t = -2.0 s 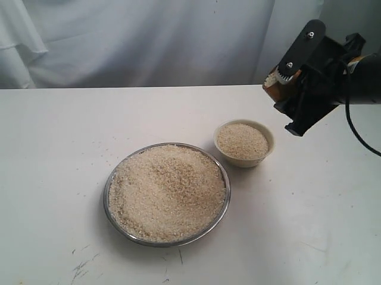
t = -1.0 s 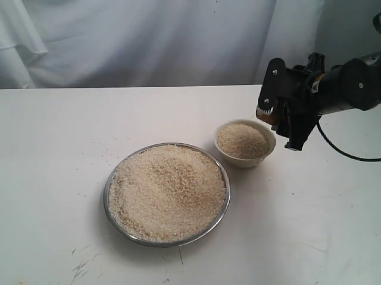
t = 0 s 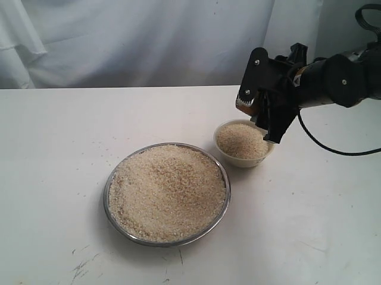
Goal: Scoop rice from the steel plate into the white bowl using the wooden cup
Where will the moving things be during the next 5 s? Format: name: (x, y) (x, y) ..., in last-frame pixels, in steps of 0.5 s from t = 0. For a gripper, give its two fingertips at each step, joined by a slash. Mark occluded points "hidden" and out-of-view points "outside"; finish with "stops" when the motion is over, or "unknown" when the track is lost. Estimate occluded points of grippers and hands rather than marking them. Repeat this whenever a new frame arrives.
wooden cup: (251, 102) (254, 113) (256, 116) (257, 118) (258, 120) (257, 121) (259, 119) (259, 120) (255, 120) (253, 118) (254, 107)
robot's right gripper: (258, 118)/(270, 80) (261, 129)/(269, 92) (270, 129)/(272, 91) (275, 133)/(275, 95) (278, 131)/(275, 92) (274, 134)/(268, 96) (279, 129)/(269, 92) (279, 133)/(263, 99) (275, 130)/(257, 96) (273, 126)/(253, 94) (275, 120)/(252, 89)

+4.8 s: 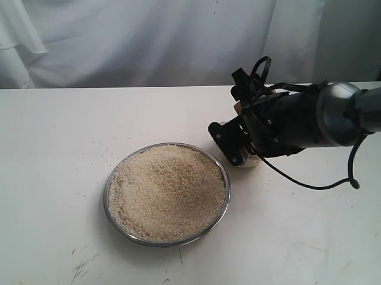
wooden cup: (254, 110) (255, 104) (252, 100) (250, 96) hidden hidden hidden hidden hidden hidden (180, 168)
robot's right gripper: (273, 123)/(250, 91) (274, 118)/(249, 87) (274, 122)/(258, 85) (247, 114)/(262, 71) (195, 167)/(193, 121) (199, 152)/(187, 110) (210, 153)/(187, 119) (221, 144)/(194, 116) (216, 154)/(188, 128) (201, 173)/(172, 148) (194, 182)/(163, 157)

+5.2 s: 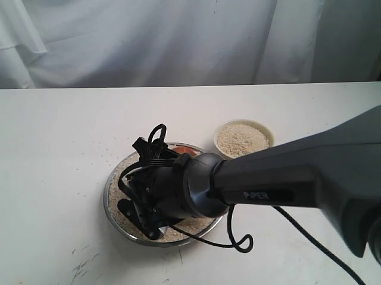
wooden cup: (180, 168) (171, 172) hidden hidden (156, 172) (154, 166) (166, 151) (181, 125) (207, 113) (241, 102) (258, 101)
robot's right gripper: (193, 184)/(163, 158) (183, 191)/(162, 156) (171, 192)/(165, 153) (161, 176)/(167, 137) (156, 189)/(171, 151) (149, 190)/(169, 154) (155, 171)/(179, 138) (163, 138)/(189, 102) (202, 134)/(225, 99) (242, 122)/(264, 88) (256, 120)/(273, 83)

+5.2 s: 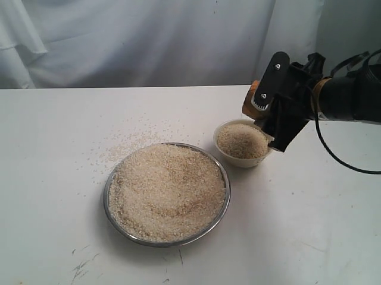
wooden cup: (261, 103) (261, 110) (262, 116) (266, 119) (265, 121) (264, 121) (262, 120) (259, 114) (258, 111) (257, 112) (256, 114)
robot's right gripper: (259, 122)/(276, 85) (261, 129)/(276, 92) (264, 136)/(274, 97) (268, 137)/(275, 97) (271, 137)/(276, 97) (268, 136)/(271, 97) (271, 136)/(269, 97) (270, 131)/(266, 91) (271, 127)/(264, 87) (274, 125)/(262, 86) (274, 124)/(259, 87)

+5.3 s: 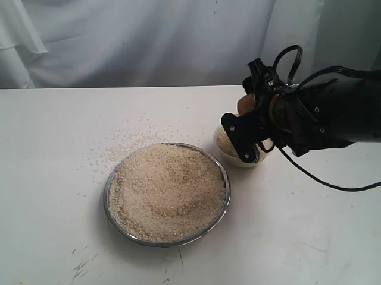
wooden cup: (255, 115) (257, 98) (284, 102) (298, 154) (316, 150) (319, 149) (313, 120) (299, 125) (297, 128) (298, 128) (297, 123)
robot's right gripper: (275, 123)/(256, 87) (264, 118)/(263, 74) (276, 125)/(308, 85) (283, 170)/(323, 142) (299, 161)/(343, 145) (298, 162)/(338, 150) (301, 125)/(339, 118) (282, 132)/(315, 125) (284, 135)/(316, 128) (283, 134)/(316, 128) (281, 136)/(313, 130)

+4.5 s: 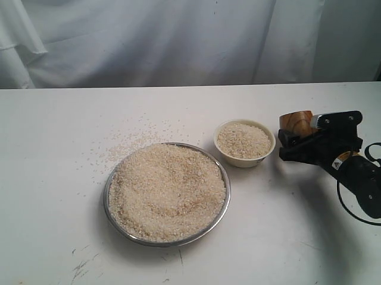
wooden cup: (298, 128) (297, 123) (295, 118) (287, 116) (278, 114) (277, 122) (281, 138) (281, 153) (276, 167) (264, 177) (244, 182)
robot's right gripper: (283, 134)/(316, 128) (281, 136)/(313, 130) (283, 120)/(317, 113) (286, 120)/(320, 118) (267, 121)/(297, 112) (254, 127)/(282, 110) (271, 151)/(294, 133) (271, 156)/(293, 141) (268, 177)/(284, 154) (259, 191)/(270, 165) (239, 202)/(248, 172)

